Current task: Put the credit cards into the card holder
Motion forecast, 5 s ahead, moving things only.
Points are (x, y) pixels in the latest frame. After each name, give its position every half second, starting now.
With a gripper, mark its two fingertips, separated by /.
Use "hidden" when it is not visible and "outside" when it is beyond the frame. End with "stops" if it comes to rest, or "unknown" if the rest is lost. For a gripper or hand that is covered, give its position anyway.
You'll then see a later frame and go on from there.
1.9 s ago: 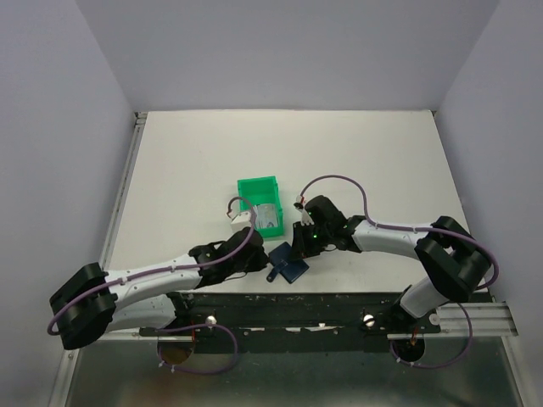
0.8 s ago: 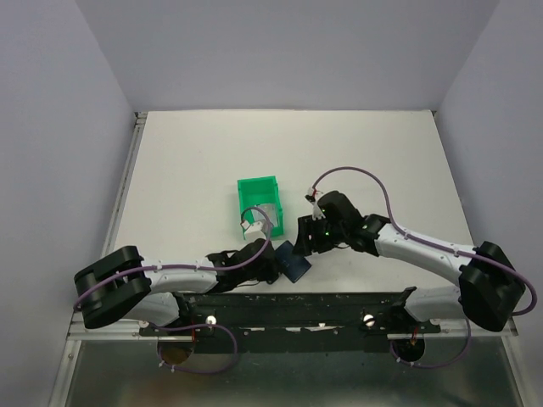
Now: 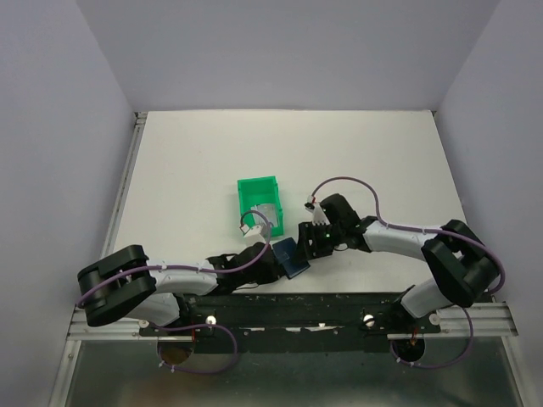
dark blue card holder: (291, 258) (294, 255) (302, 244) hidden hidden (315, 261) (315, 261) (313, 261) (307, 263) stops
robot's left gripper: (284, 272)/(284, 272) (286, 272)/(286, 272) (283, 273)/(283, 273) (262, 271)/(262, 271) (252, 271)/(252, 271) (251, 272)/(251, 272) (280, 250)/(280, 250) (303, 250)/(303, 250) (298, 252)/(298, 252) (297, 259)/(297, 259) (303, 260)/(303, 260)
robot's right gripper: (292, 260)/(304, 258) (288, 257)/(293, 257) (303, 249)/(305, 249) (341, 240)/(344, 239) (322, 255)/(327, 252) (295, 262)/(308, 255) (340, 235)/(350, 236) (334, 247)/(339, 248) (319, 259)/(324, 259) (324, 252)/(329, 252) (322, 255)/(327, 255)

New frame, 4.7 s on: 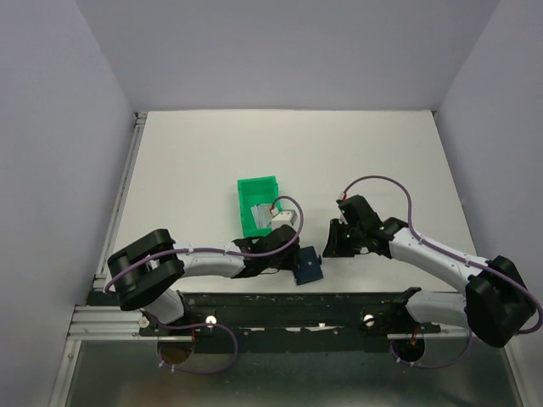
robot's right gripper: (324, 254)/(330, 254) (317, 254)/(321, 255) (312, 260)/(315, 260) (312, 260)/(314, 260) (317, 248)/(319, 248) (320, 257)/(322, 257) (316, 260)/(319, 261) (315, 261)/(318, 261) stops

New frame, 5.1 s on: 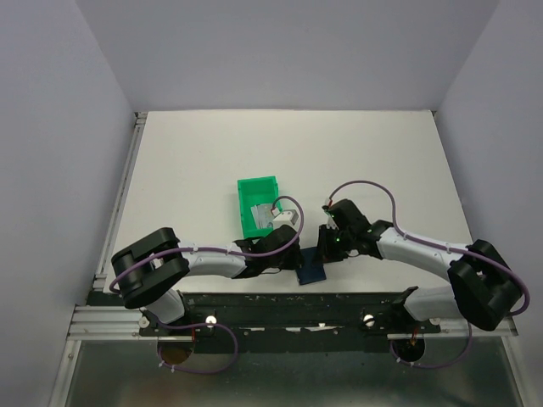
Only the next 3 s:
robot's left gripper: (304, 260)/(304, 260) (304, 259)/(304, 259) (303, 258)/(303, 258) (302, 258)/(302, 258) (291, 241)/(291, 241) (236, 254)/(261, 251) (226, 255)/(253, 251)
robot's right gripper: (313, 262)/(314, 262) (311, 263)/(312, 263) (310, 265)/(311, 265) (308, 263)/(311, 263) (309, 246)/(320, 246) (327, 248)/(353, 250) (328, 246)/(356, 247)

